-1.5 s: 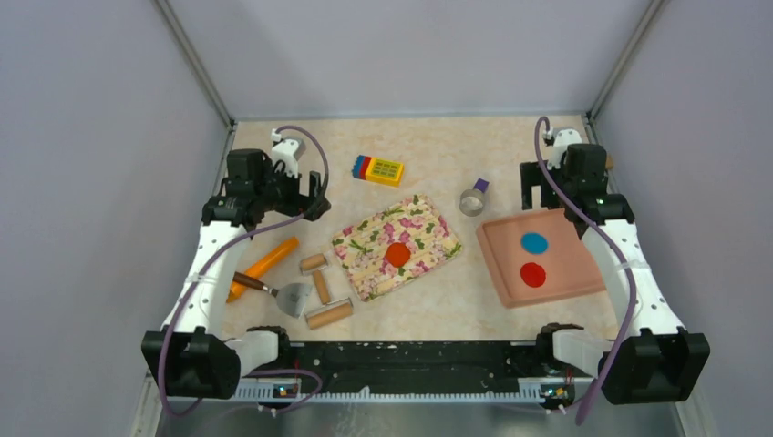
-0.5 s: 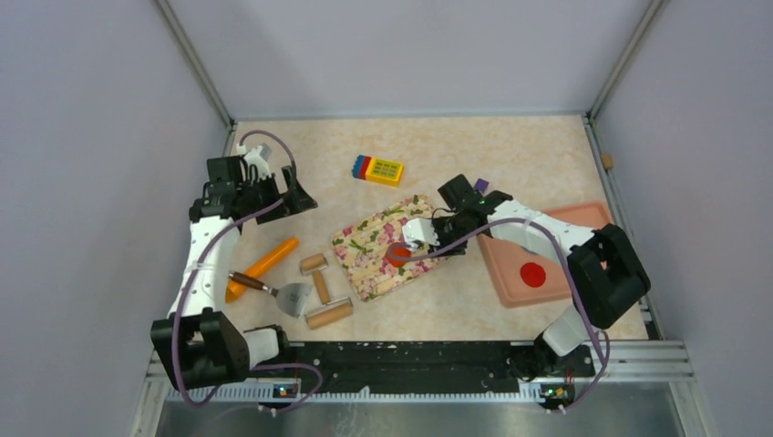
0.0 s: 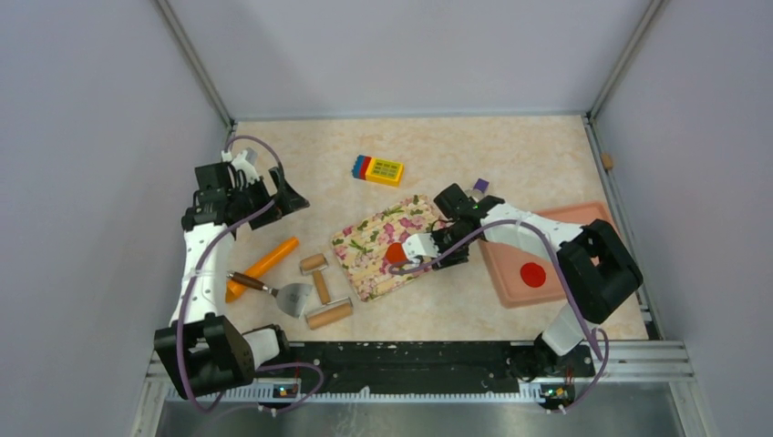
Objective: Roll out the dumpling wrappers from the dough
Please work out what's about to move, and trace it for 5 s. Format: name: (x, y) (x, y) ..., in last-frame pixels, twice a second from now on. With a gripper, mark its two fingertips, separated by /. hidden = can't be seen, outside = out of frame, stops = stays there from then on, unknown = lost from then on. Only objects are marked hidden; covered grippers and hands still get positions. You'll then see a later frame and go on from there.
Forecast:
floral tray: (397, 247) (406, 255) (414, 262) stops
orange dough: (397, 255) (404, 263) (410, 271) stops
wooden double-ended roller: (322, 292) (322, 292) (322, 292) (322, 292) (322, 292) (322, 292) (322, 292) (325, 288) (341, 263) (362, 239) (381, 234)
robot's left gripper: (282, 214)/(307, 202) (285, 214)/(309, 201) (283, 217)/(307, 203) (232, 225)/(267, 217) (280, 255)/(305, 243) (300, 249)/(324, 247) (305, 285)/(323, 275) (315, 286)/(327, 279) (324, 268)/(330, 265) (368, 228)/(372, 232) (388, 225)/(391, 230)
robot's right gripper: (445, 263)/(439, 250) (456, 289)/(450, 276) (463, 296)/(458, 284) (448, 237)/(455, 217) (447, 225)/(462, 208) (451, 224)/(465, 206) (457, 222)/(473, 205) (454, 223)/(470, 206) (450, 214)/(465, 199) (419, 156)/(436, 146) (405, 188)/(416, 192)

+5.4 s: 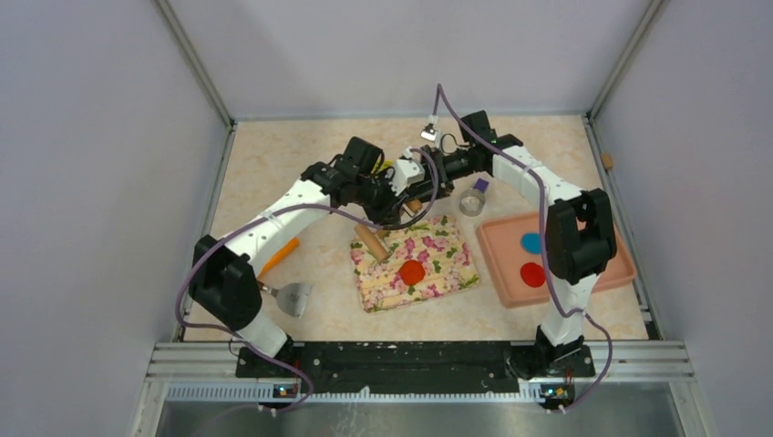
wooden double-ended roller: (389, 228) (390, 225) (407, 222) (408, 217) (409, 213) (412, 214) (415, 213) (419, 214) (464, 198) (490, 196) (474, 209)
robot's left gripper: (396, 216)/(400, 222) (400, 212)/(403, 218) (386, 206)/(395, 222) (399, 213)/(404, 229) (401, 218)/(403, 225) (405, 219)/(407, 226) (408, 214)/(411, 221) (404, 212)/(409, 223) (370, 228)/(378, 239) (372, 234)/(374, 238) (376, 227)/(381, 236)
robot's right gripper: (404, 200)/(413, 203) (403, 205)/(408, 205) (416, 205)/(420, 207) (418, 201)/(421, 204) (420, 200)/(423, 203) (417, 203)/(427, 206) (415, 201)/(421, 202) (419, 203)/(424, 203) (468, 190)/(473, 191) (496, 188)/(501, 189) (495, 199)/(501, 201)

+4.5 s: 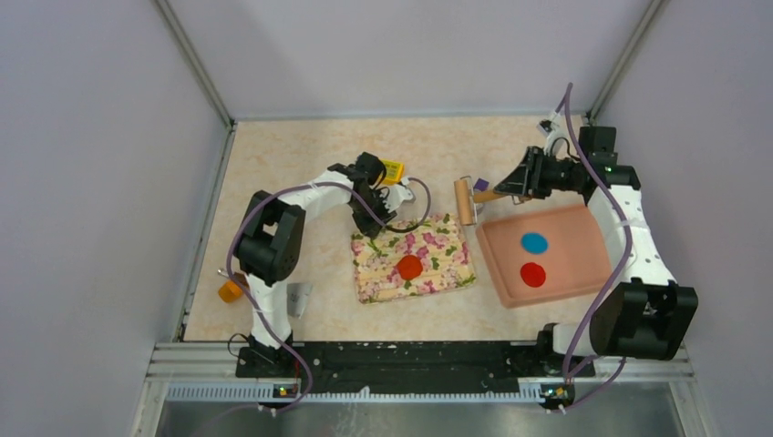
wooden double-ended roller: (492, 196) (473, 210) (455, 225) (439, 238) (435, 244) (426, 245) (406, 255) (407, 227) (426, 240) (439, 237) (452, 229)
robot's left gripper: (372, 233)/(374, 238) (376, 227)/(381, 237) (342, 230)/(357, 231) (350, 256)/(357, 254) (356, 256)/(356, 256) (357, 257)/(357, 257) (357, 256)/(357, 256) (356, 256)/(356, 256) (357, 250)/(357, 250) stops
robot's right gripper: (496, 188)/(502, 190) (495, 201)/(501, 202) (456, 223)/(461, 223) (438, 231)/(444, 232) (437, 239)/(444, 239) (428, 240)/(434, 240) (410, 248)/(416, 249) (405, 221)/(410, 220) (428, 235)/(434, 234) (444, 229)/(451, 230) (456, 222)/(463, 223)

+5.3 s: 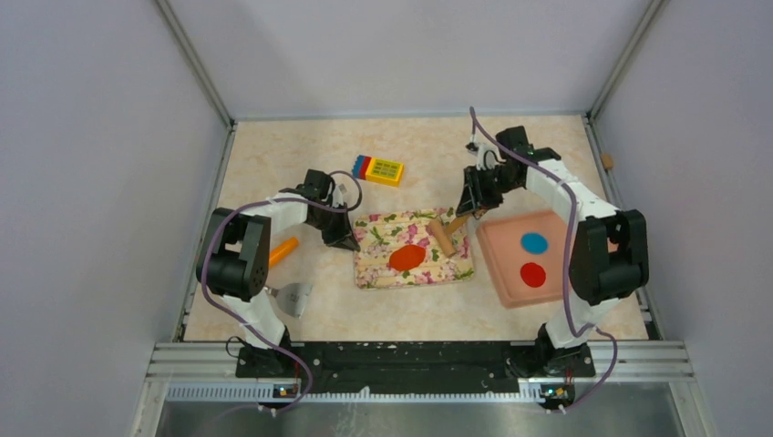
wooden double-ended roller: (460, 222) hidden hidden hidden hidden hidden hidden hidden hidden (417, 247) (428, 235)
robot's right gripper: (457, 214)/(465, 213) (421, 245)/(417, 233) (420, 246)/(413, 237) (419, 254)/(413, 245) (409, 243)/(405, 234) (402, 217)/(399, 206) (417, 245)/(412, 235) (417, 253)/(410, 244) (419, 256)/(413, 247) (422, 261)/(416, 252) (433, 254)/(428, 244)

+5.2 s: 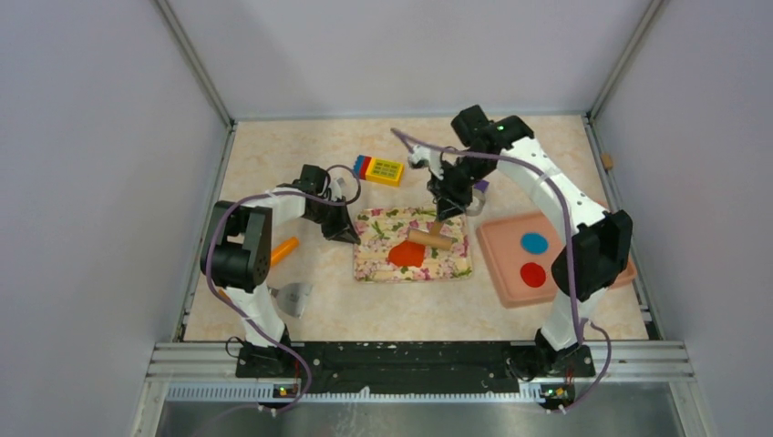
wooden double-ended roller: (438, 223) (432, 232) (434, 224) (429, 231) (415, 237) (408, 238) (432, 220) (441, 223) (451, 227) (455, 221) (452, 208)
robot's right gripper: (438, 220)/(438, 212) (431, 220)/(437, 221) (436, 219)/(441, 219) (430, 225)/(436, 224) (414, 231)/(421, 231) (397, 226)/(401, 226) (433, 212)/(438, 213) (439, 225)/(445, 226) (457, 222)/(464, 223) (467, 209)/(475, 209) (417, 219)/(420, 210)

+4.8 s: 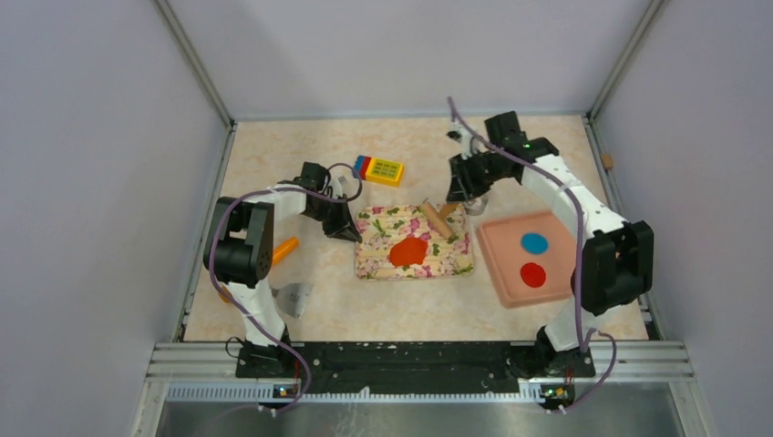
wooden double-ended roller: (452, 208) hidden hidden hidden hidden hidden hidden (426, 243) (442, 233) (438, 220) (434, 213)
robot's left gripper: (360, 238)/(360, 238) (360, 238)/(360, 238) (360, 238)/(360, 238) (360, 238)/(360, 238) (360, 238)/(360, 238) (360, 238)/(360, 238) (361, 236)/(361, 236) (361, 236)/(361, 236) (356, 232)/(361, 229) (371, 212)/(384, 220) (421, 214)/(427, 228)
robot's right gripper: (448, 200)/(455, 196) (417, 246)/(413, 235) (417, 243)/(411, 233) (414, 244)/(409, 235) (408, 233)/(404, 223) (403, 217)/(400, 206) (419, 245)/(414, 236) (430, 260)/(424, 251) (441, 232)/(439, 222) (440, 205)/(446, 204) (427, 197)/(433, 200)

